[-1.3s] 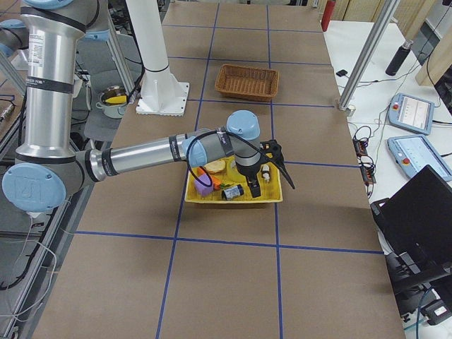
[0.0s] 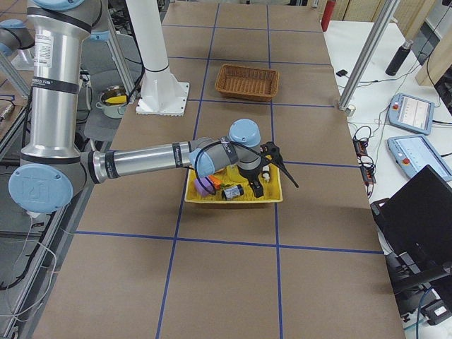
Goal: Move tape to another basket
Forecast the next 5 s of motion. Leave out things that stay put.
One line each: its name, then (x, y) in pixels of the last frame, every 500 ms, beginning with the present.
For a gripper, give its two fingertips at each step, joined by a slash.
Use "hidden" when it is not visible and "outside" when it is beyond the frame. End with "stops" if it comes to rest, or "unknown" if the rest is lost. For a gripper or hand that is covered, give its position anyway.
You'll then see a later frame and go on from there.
yellow tape roll: (239, 169) (239, 169) (239, 169) (239, 169) (239, 169) (239, 169) hidden hidden hidden (237, 99) (232, 88)
robot's left gripper: outside/(247, 4) outside/(247, 4) outside/(246, 4) outside/(246, 4) outside/(246, 4) outside/(246, 5) outside/(247, 5) outside/(247, 5) outside/(247, 5) (252, 3)/(248, 5) (257, 5)/(254, 4)
robot's right gripper: (247, 174)/(257, 194) (245, 167)/(257, 184) (246, 166)/(255, 184) (246, 160)/(254, 177) (243, 161)/(253, 176) (241, 167)/(250, 180) (242, 169)/(246, 176) (244, 165)/(246, 169) (246, 146)/(247, 151) (243, 118)/(243, 122) (233, 93)/(233, 98)

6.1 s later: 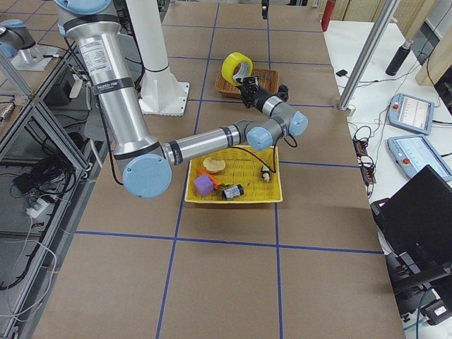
yellow tape roll: (237, 69) (245, 59) (252, 48) (260, 37) (260, 33) (259, 30) (256, 30) (253, 30) stops
robot's left gripper: (264, 20)/(263, 16) (265, 25)/(268, 19) (263, 31)/(270, 19) (264, 29)/(272, 15) (261, 25)/(270, 9) (256, 25)/(266, 9) (253, 28)/(262, 12) (253, 29)/(261, 14) (253, 28)/(260, 14) (255, 25)/(258, 19) (255, 23)/(257, 20)
robot's right gripper: (238, 78)/(237, 83) (256, 62)/(255, 67) (262, 53)/(260, 57) (258, 46)/(257, 50) (259, 39)/(258, 43) (256, 38)/(255, 42) (253, 39)/(252, 43) (250, 38)/(249, 42) (250, 38)/(248, 41) (250, 37)/(249, 41) (252, 34)/(248, 46)

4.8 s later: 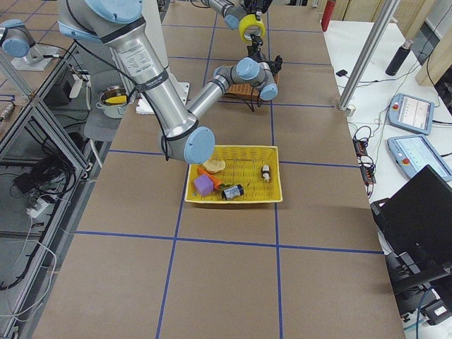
yellow tape roll: (251, 29) (250, 27) (251, 29) (252, 33) (252, 37) (249, 41) (246, 46) (239, 59) (240, 70) (243, 80) (244, 82)
robot's left gripper: (255, 24)/(257, 20) (252, 21)/(254, 17) (255, 29)/(256, 26) (257, 35)/(258, 33) (254, 36)/(256, 34) (253, 38)/(255, 36) (249, 47)/(251, 47) (241, 62)/(243, 63) (244, 78)/(246, 80) (246, 84)/(248, 86) (247, 86)/(249, 87)
robot's right gripper: (252, 35)/(249, 44) (252, 37)/(248, 50) (255, 49)/(253, 68) (256, 63)/(258, 84) (256, 78)/(256, 99) (252, 93)/(250, 114) (252, 112)/(254, 131) (257, 127)/(261, 146) (262, 137)/(267, 155) (261, 144)/(267, 162) (261, 143)/(267, 162)

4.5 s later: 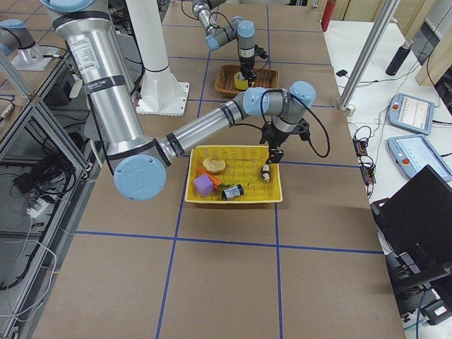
robot's left gripper: (246, 84)/(248, 86) (247, 86)/(249, 88) (245, 84)/(250, 88) (244, 73)/(252, 80) (249, 40)/(253, 47) (269, 12)/(267, 21) outside/(273, 5) outside/(269, 2) outside/(263, 0) outside/(256, 1) outside/(256, 0)
robot's right gripper: (261, 144)/(267, 162) (261, 143)/(267, 162) (261, 143)/(266, 161) (261, 142)/(266, 161) (262, 140)/(268, 159) (266, 142)/(273, 160) (271, 151)/(276, 171) (251, 191)/(257, 213) (249, 197)/(255, 220) (253, 194)/(261, 217) (254, 195)/(261, 218)

